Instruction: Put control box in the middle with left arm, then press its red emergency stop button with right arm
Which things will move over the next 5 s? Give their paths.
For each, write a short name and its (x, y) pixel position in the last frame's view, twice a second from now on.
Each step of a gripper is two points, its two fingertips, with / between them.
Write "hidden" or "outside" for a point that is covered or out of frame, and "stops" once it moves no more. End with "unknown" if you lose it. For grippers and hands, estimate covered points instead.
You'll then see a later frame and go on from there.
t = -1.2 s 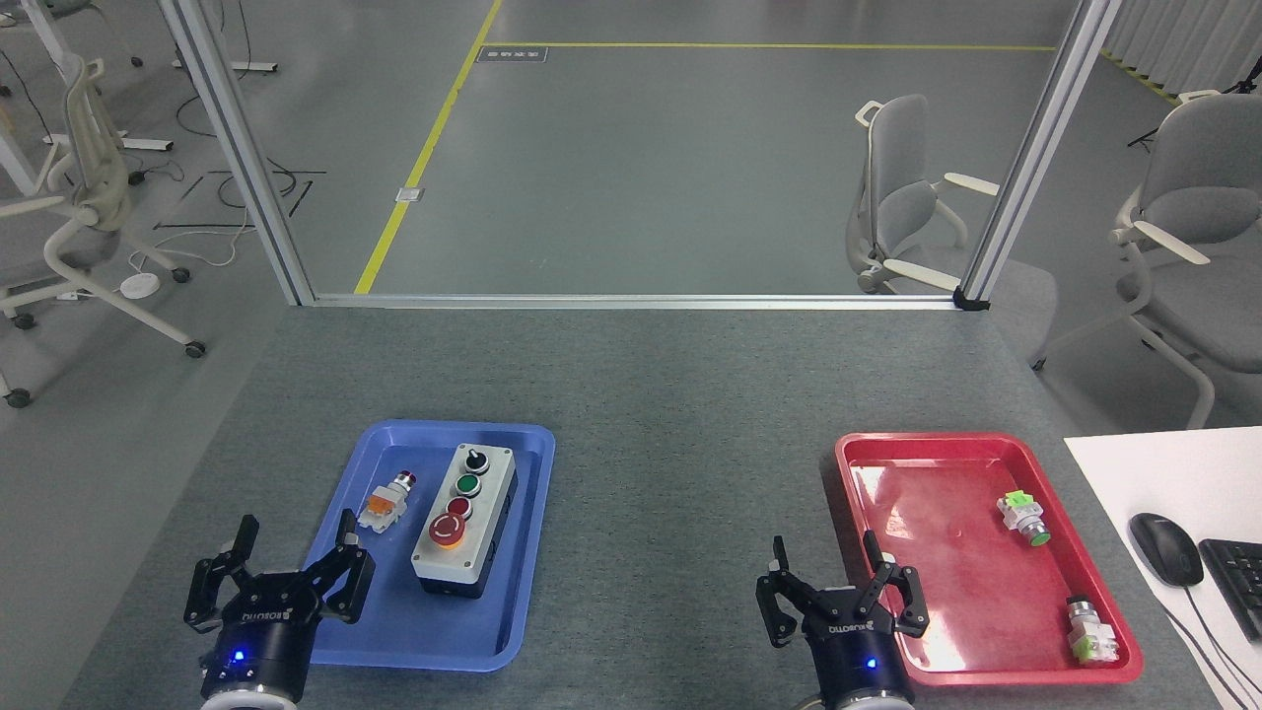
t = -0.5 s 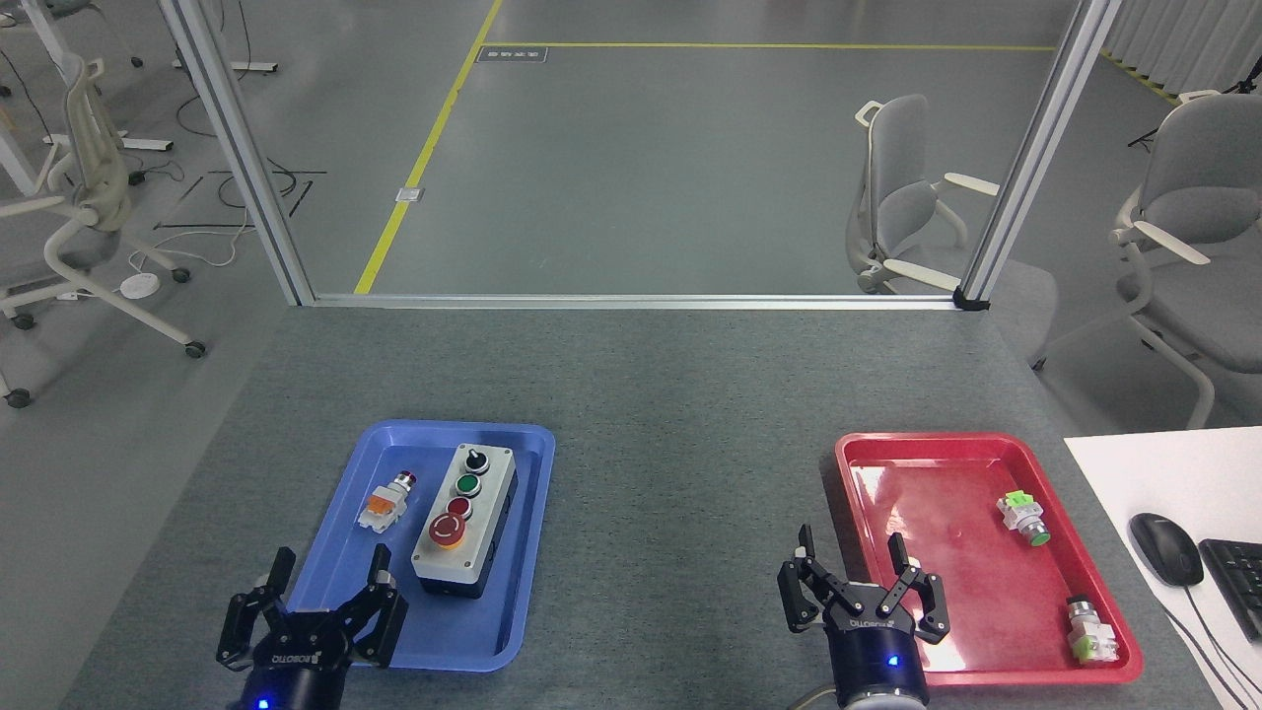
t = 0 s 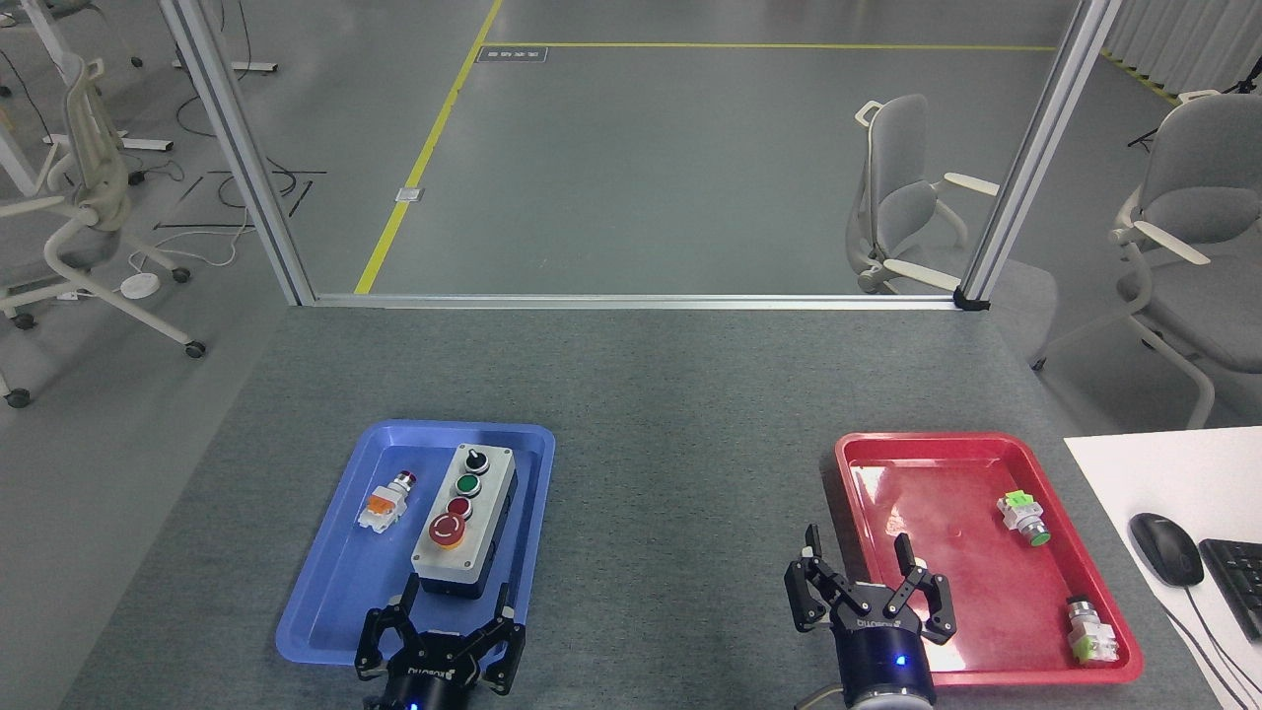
grey control box with buttons: (465, 519) (463, 518) (459, 514) (467, 511) (471, 493) (484, 467) (584, 470) (692, 513) (716, 536) (711, 544) (702, 548)
robot's left gripper: (412, 575)/(494, 581) (387, 559)/(466, 563) (383, 541)/(460, 543) (418, 536)/(491, 537) (473, 514)/(473, 514) (429, 476)/(429, 476) (588, 482)/(588, 482) (688, 538)/(688, 538) (696, 548)/(712, 557) (661, 537)/(728, 574) (619, 565)/(687, 604)
robot's right gripper: (894, 536)/(814, 530) (903, 533)/(822, 526) (917, 530)/(834, 524) (924, 528)/(841, 522) (931, 528)/(847, 521) (938, 526)/(853, 519) (946, 528)/(862, 520) (945, 530)/(861, 524) (932, 533)/(849, 529) (908, 534)/(840, 532) (840, 529)/(837, 529)

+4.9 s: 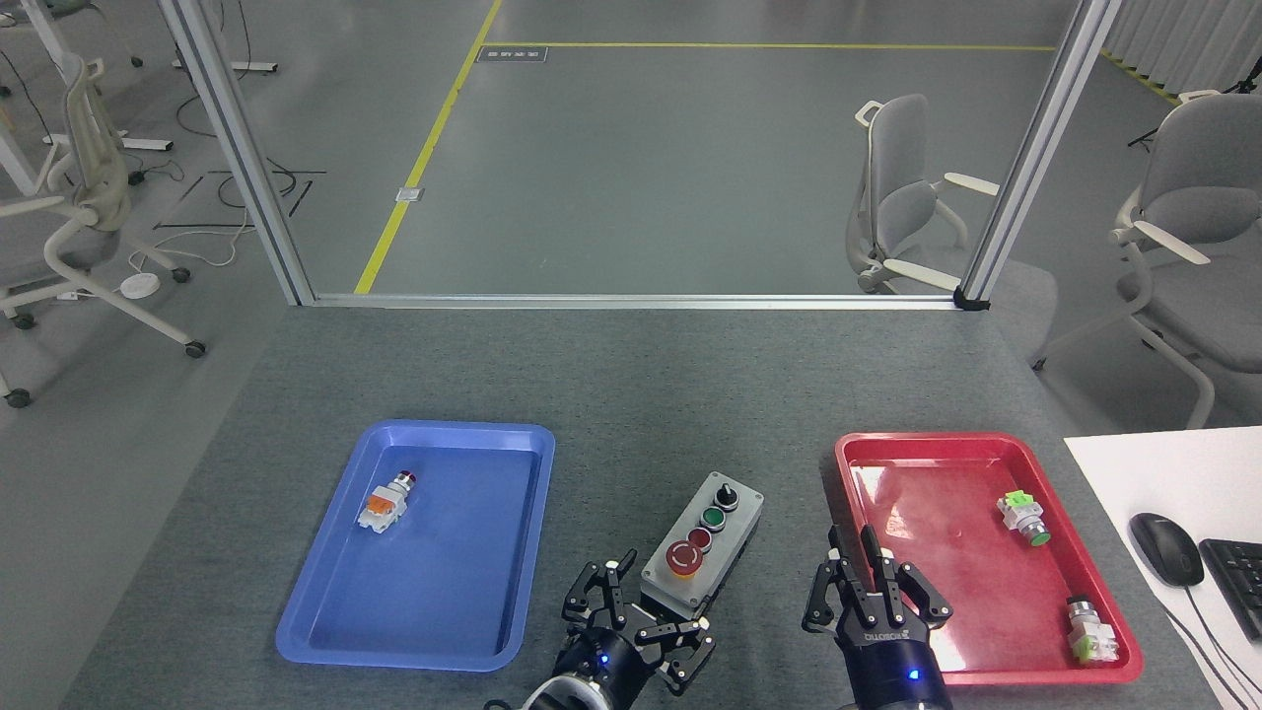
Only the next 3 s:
robot's left gripper: (632, 554)/(700, 593) (502, 573)/(575, 608) (249, 479)/(333, 473) (232, 471)/(316, 461) (223, 476)/(306, 465) (229, 484)/(312, 473) (314, 508)/(389, 493)
robot's right gripper: (852, 528)/(840, 528) (779, 537)/(779, 537) (705, 537)/(705, 537) (691, 563)/(691, 563) (720, 530)/(720, 530) (919, 551)/(838, 548) (981, 556)/(895, 547)

